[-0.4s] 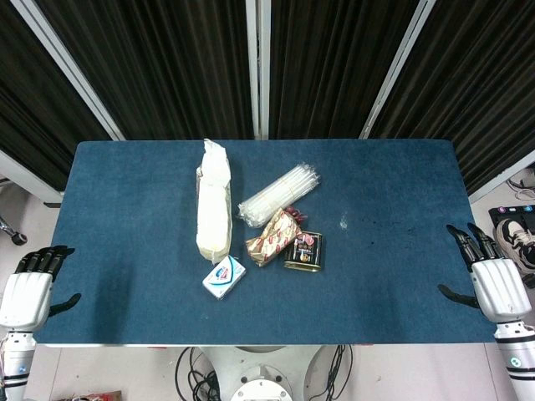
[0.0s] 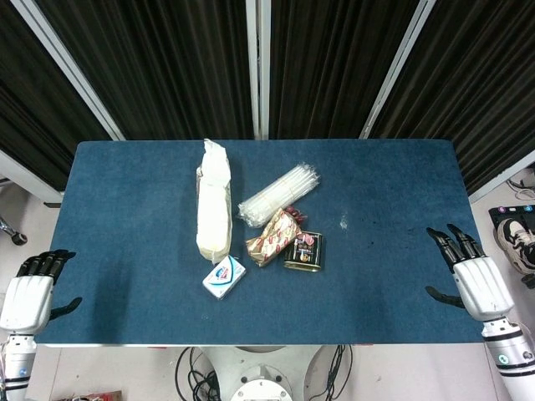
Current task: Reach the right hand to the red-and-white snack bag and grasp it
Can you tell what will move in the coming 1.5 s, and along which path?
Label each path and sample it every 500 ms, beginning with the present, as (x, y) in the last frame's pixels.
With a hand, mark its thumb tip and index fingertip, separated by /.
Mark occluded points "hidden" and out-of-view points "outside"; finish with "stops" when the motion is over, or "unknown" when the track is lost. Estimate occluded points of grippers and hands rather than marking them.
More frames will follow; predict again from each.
left robot hand: (81, 299)/(75, 254) (74, 303)/(65, 258) (63, 306)/(52, 261) (62, 306)/(49, 261)
right robot hand: (426, 288)/(427, 229) (332, 267)/(303, 222) (267, 251)/(245, 218) (267, 250)/(251, 227)

